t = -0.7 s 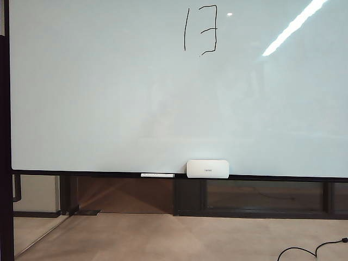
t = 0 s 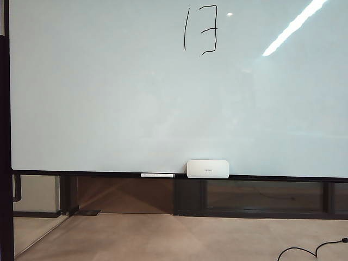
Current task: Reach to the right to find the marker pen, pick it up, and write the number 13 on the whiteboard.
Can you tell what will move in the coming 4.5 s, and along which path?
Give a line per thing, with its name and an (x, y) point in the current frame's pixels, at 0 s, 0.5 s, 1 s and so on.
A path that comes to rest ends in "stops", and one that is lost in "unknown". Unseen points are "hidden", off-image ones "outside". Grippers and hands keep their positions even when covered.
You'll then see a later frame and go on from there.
black and white marker pen: hidden hidden (334, 34) (333, 65) (337, 84) (340, 91) (340, 98) stops

